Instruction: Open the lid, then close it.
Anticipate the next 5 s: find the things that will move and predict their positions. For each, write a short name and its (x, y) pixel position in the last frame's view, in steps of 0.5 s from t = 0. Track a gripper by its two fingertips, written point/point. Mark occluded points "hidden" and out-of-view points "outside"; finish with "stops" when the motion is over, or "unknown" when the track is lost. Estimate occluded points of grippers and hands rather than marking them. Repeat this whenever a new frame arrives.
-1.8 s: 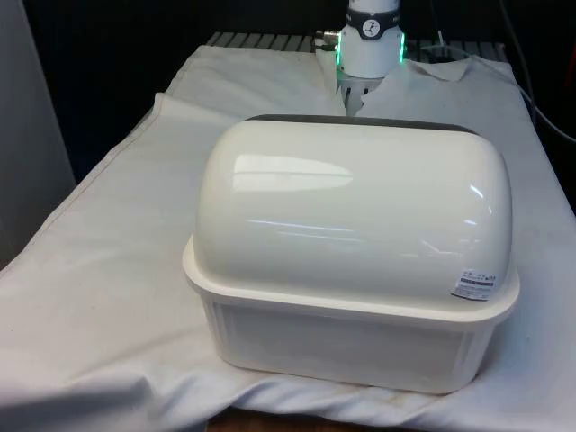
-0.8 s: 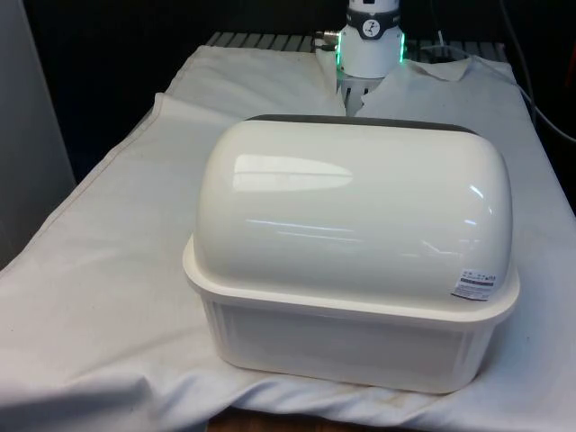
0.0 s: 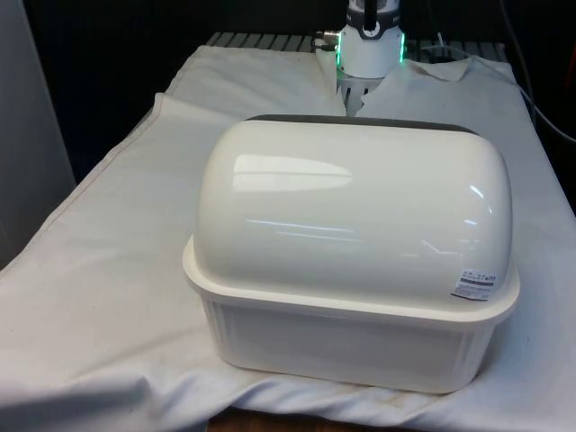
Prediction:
black two-finger gripper: (367, 30)/(373, 30) (368, 55)/(374, 55) (369, 81)/(375, 81) (365, 117)/(371, 117) (360, 141)/(366, 141) (358, 146)/(364, 146) (356, 150)/(362, 150) stops

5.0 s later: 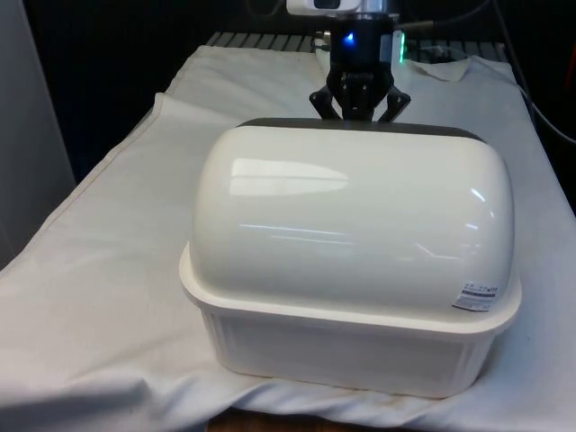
black two-finger gripper: (354, 153)/(361, 153) (352, 143)/(359, 143) (351, 128)/(358, 128) (349, 117)/(358, 117) (347, 112)/(357, 112) (346, 106)/(356, 106) (346, 97)/(356, 97) (353, 111)/(363, 111) (362, 123)/(372, 123) (367, 127)/(376, 127) (373, 125)/(382, 125)

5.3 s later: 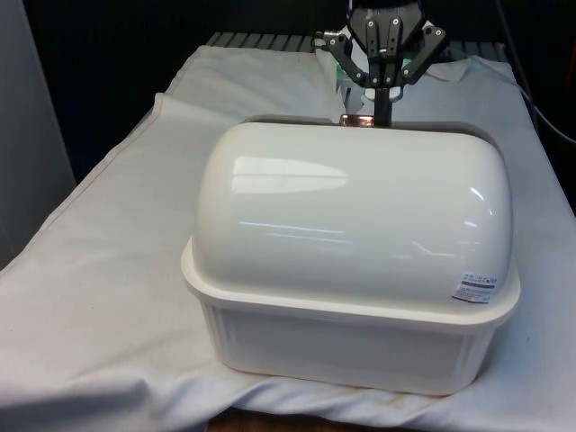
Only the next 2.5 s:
black two-finger gripper: (378, 129)/(387, 129) (386, 132)/(394, 132) (394, 140)/(401, 140) (397, 115)/(404, 115) (399, 81)/(406, 81) (400, 45)/(407, 45)

